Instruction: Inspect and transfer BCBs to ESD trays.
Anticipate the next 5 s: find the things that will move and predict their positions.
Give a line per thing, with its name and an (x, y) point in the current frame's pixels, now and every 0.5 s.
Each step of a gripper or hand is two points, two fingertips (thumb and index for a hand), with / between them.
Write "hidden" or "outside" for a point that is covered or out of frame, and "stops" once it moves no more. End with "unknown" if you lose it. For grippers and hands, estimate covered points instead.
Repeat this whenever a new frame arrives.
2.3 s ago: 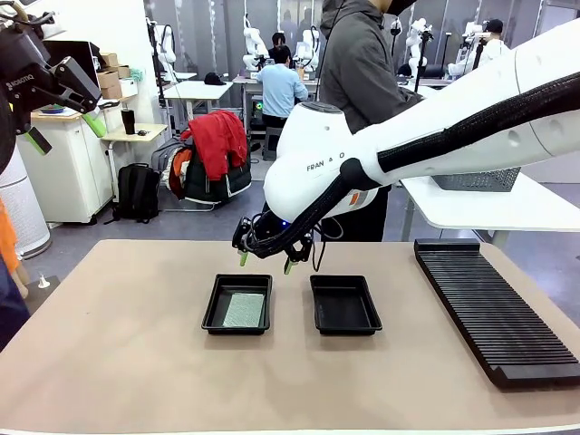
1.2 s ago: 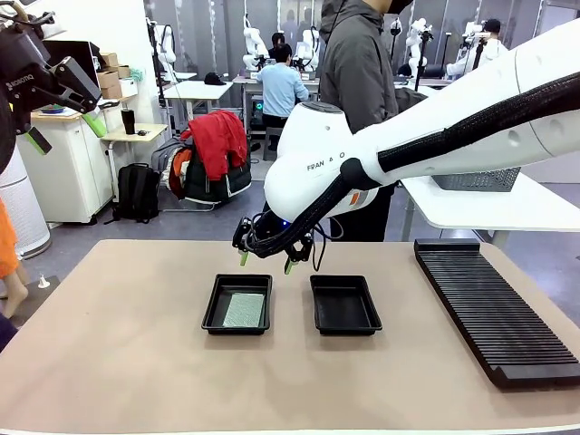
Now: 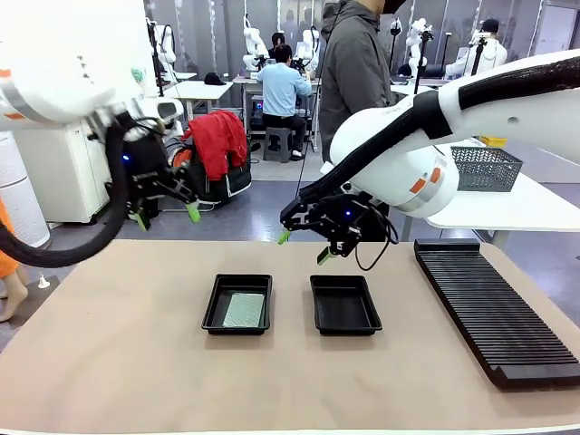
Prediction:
hand on the left: outside (426, 102)/(433, 108) (425, 105)/(433, 110) (422, 105)/(432, 111) (419, 104)/(428, 110) (417, 106)/(426, 111) (421, 101)/(432, 107) (419, 100)/(430, 107) (419, 103)/(429, 109) (422, 100)/(432, 106) (396, 145)/(399, 152)
robot's left gripper: (191, 217)/(146, 225) (221, 246)/(179, 250) (226, 270)/(186, 270) (223, 285)/(184, 283) (222, 294)/(185, 291) (224, 297)/(188, 294) (221, 301)/(193, 298) (217, 305)/(199, 303) (213, 305)/(206, 304) stops
robot's right gripper: (315, 260)/(279, 240) (328, 266)/(294, 245) (335, 276)/(304, 253) stops

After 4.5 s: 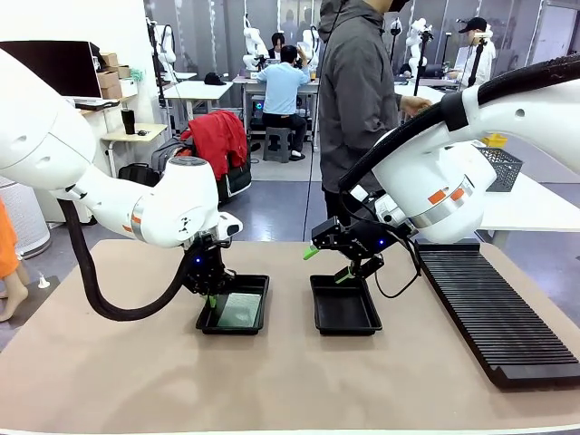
black plastic tray: (233, 304) (233, 304) (232, 304) (230, 299) (226, 291) (209, 283) (162, 281) (118, 286) (111, 291) (110, 294) (109, 297)
pale green circuit board: (239, 310) (239, 310) (238, 310) (236, 305) (233, 298) (217, 290) (170, 288) (127, 293) (121, 298) (120, 301) (119, 304)
hand on the left: (422, 100)/(432, 106) (396, 145)/(399, 152) (369, 190)/(367, 199) (360, 207)/(354, 217) (361, 205)/(356, 215) (366, 201)/(363, 212) (386, 188)/(385, 198) outside outside outside outside
robot's left gripper: (212, 304)/(209, 304) (211, 303)/(210, 303) (211, 303)/(210, 303) (212, 299)/(211, 299) (205, 292)/(204, 292) (192, 283)/(190, 283) (140, 279)/(138, 279) (98, 286)/(97, 286) (91, 292)/(90, 292) (89, 297)/(88, 297) (89, 298)/(88, 298)

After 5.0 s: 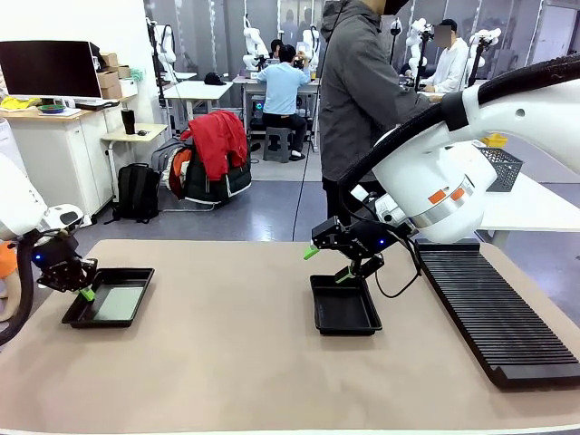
robot's left gripper: (89, 298)/(88, 298) (95, 295)/(81, 298) (91, 283)/(60, 288) (77, 261)/(38, 261) (73, 242)/(32, 240) stops

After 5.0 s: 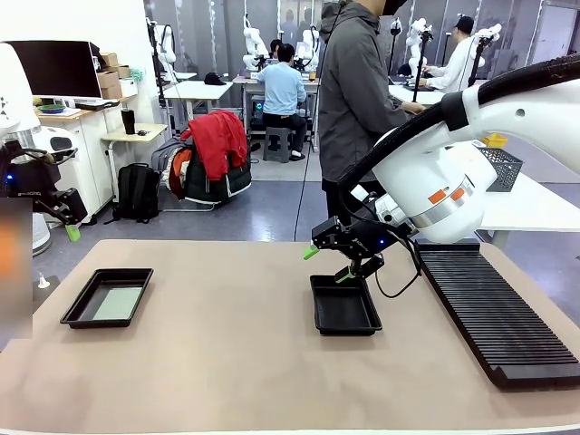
hand on the left: (419, 104)/(428, 111) (414, 108)/(422, 113) (414, 108)/(422, 113) (414, 108)/(422, 113) (419, 102)/(429, 109) (419, 108)/(428, 115) (401, 129)/(407, 138) (373, 156)/(376, 165) (345, 185)/(345, 191) (317, 213)/(313, 216) (299, 227)/(295, 230)
hand on the right: outside outside outside outside outside (418, 107)/(430, 109) outside outside outside (473, 255)/(477, 260) (477, 231)/(480, 237)

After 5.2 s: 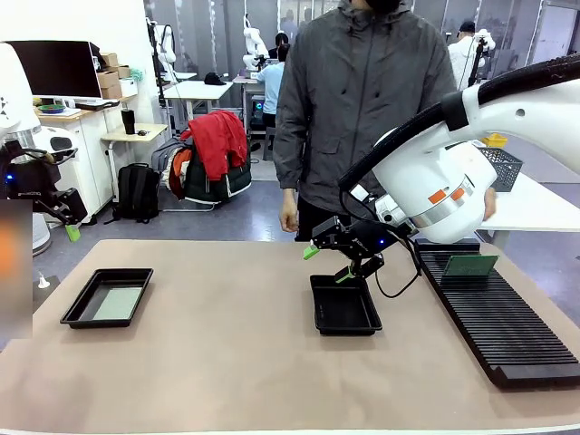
hand on the left: (295, 228)/(291, 232) (303, 233)/(298, 236) (311, 237)/(304, 240) (330, 236)/(323, 240) (365, 220)/(361, 225) (382, 214)/(377, 218) (391, 221)/(387, 225) (394, 222)/(389, 226) (394, 216)/(389, 220) (392, 210)/(387, 213) (389, 207)/(385, 211)
hand on the right: (479, 216)/(483, 221) (446, 208)/(449, 213) (413, 200)/(415, 204) (384, 194)/(387, 198) outside outside outside outside outside outside outside
robot's right gripper: (334, 278)/(305, 255) (336, 277)/(307, 256) (371, 261)/(342, 250) (449, 219)/(431, 224) (508, 184)/(515, 203) (542, 164)/(571, 184) (549, 157)/outside (548, 158)/outside (546, 158)/(578, 179) (521, 178)/(548, 202) (499, 205)/(520, 230)

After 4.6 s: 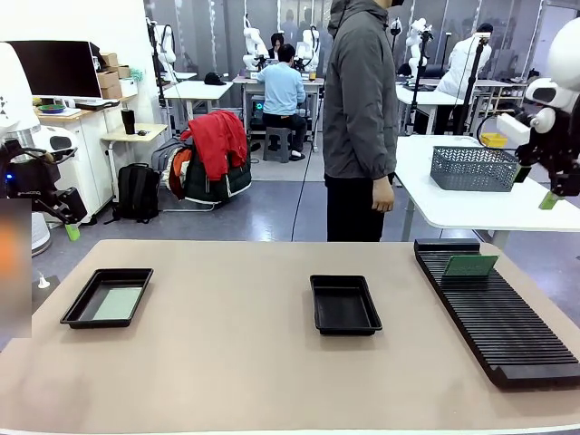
green circuit board: (470, 266) (470, 266) (470, 266) (470, 266) (470, 266) (470, 266) (470, 266) (470, 266) (470, 265) (469, 265) (475, 250)
hand on the left: (391, 208)/(387, 212) (389, 207)/(384, 211) (386, 205)/(381, 209) (383, 204)/(379, 208) (383, 204)/(379, 208) (383, 204)/(379, 208) (383, 205)/(379, 209) (383, 208)/(378, 212) (382, 213)/(376, 218) (381, 221)/(375, 226) (383, 222)/(378, 227)
robot's right gripper: (517, 184)/(542, 209) (495, 210)/(516, 235) (484, 231)/(502, 255) (473, 245)/(491, 268) (464, 248)/(480, 271) (463, 255)/(476, 274) (467, 261)/(476, 274) (469, 264)/(475, 272) (470, 265)/(473, 268) (471, 265)/(472, 266) (472, 263)/(473, 263)

